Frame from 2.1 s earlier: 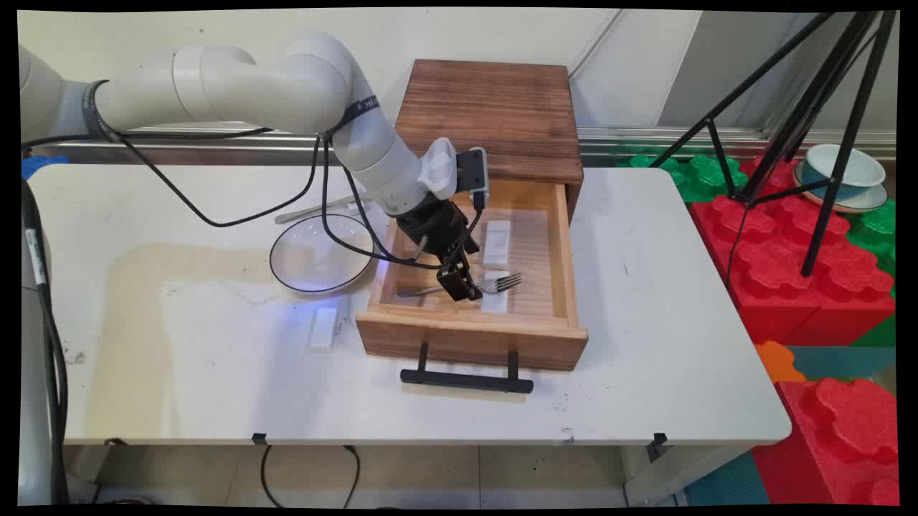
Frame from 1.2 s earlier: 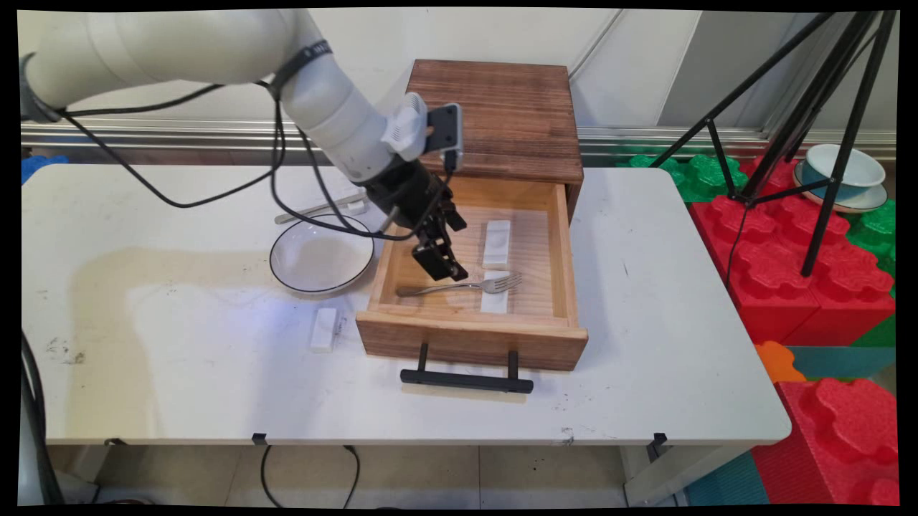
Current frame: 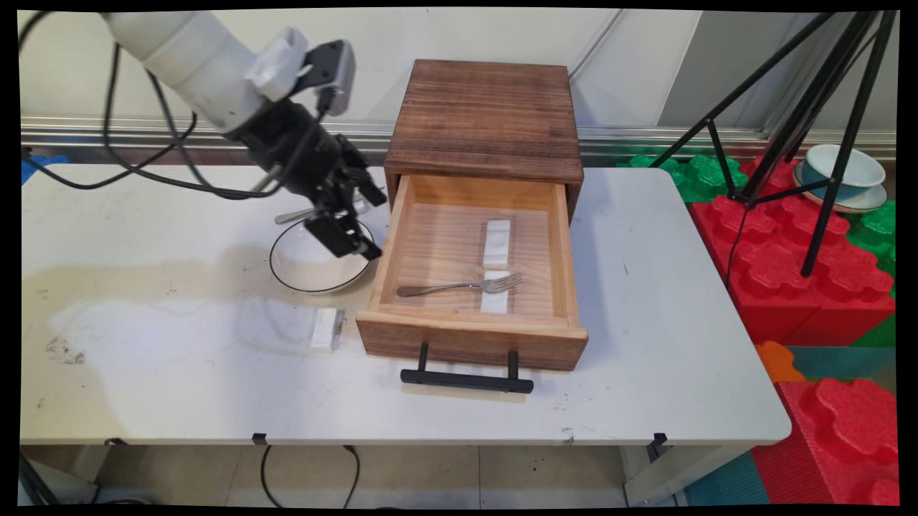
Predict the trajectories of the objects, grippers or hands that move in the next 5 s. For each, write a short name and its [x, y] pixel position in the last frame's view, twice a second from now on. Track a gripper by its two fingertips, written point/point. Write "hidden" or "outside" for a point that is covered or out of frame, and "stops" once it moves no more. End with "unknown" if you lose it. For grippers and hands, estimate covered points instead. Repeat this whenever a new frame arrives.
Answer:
black robot gripper: [376, 257]/[382, 201] [342, 245]/[350, 190] [309, 233]/[318, 179] [287, 215]/[293, 163] [281, 196]/[284, 149] [291, 187]/[289, 142] [300, 193]/[298, 151] [310, 200]/[307, 160] [320, 206]/[316, 169] [324, 211]/[322, 177] [328, 211]/[325, 185]

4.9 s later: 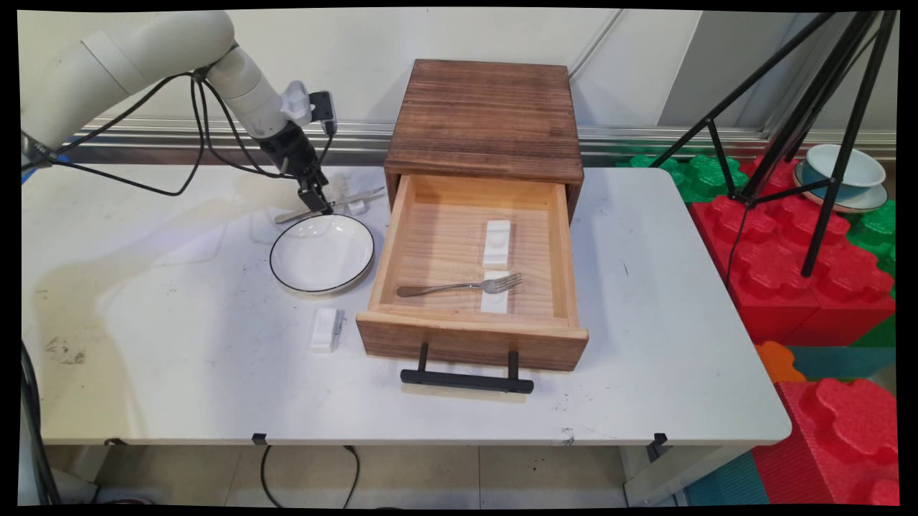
silver table knife: [330, 205] [329, 201] [328, 201] [323, 198] [314, 192] [301, 187] [303, 179] [323, 171] [359, 168] [400, 174] [436, 188]
black robot gripper: [327, 212]/[324, 182] [331, 206]/[328, 193] [331, 205]/[328, 196] [326, 203]/[324, 194] [317, 198]/[316, 189] [304, 193]/[304, 184] [304, 186]/[304, 176] [326, 179]/[327, 169] [362, 176]/[362, 166] [401, 184]/[402, 174] [436, 197]/[437, 187]

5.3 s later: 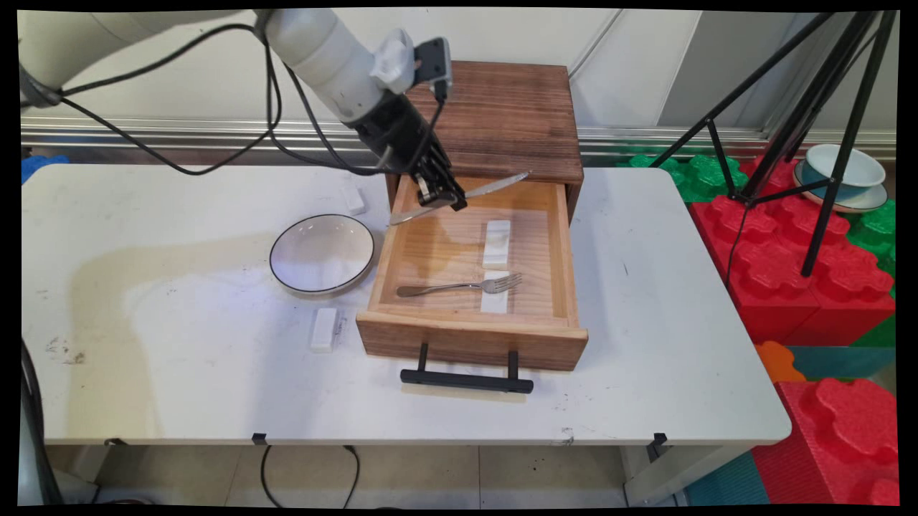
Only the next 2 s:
silver table knife: [460, 198] [469, 213] [470, 225] [469, 238] [470, 251]
black robot gripper: [459, 206]/[460, 196] [469, 220]/[469, 211] [470, 232]/[470, 224] [470, 243]/[469, 225] [472, 252]/[470, 212]

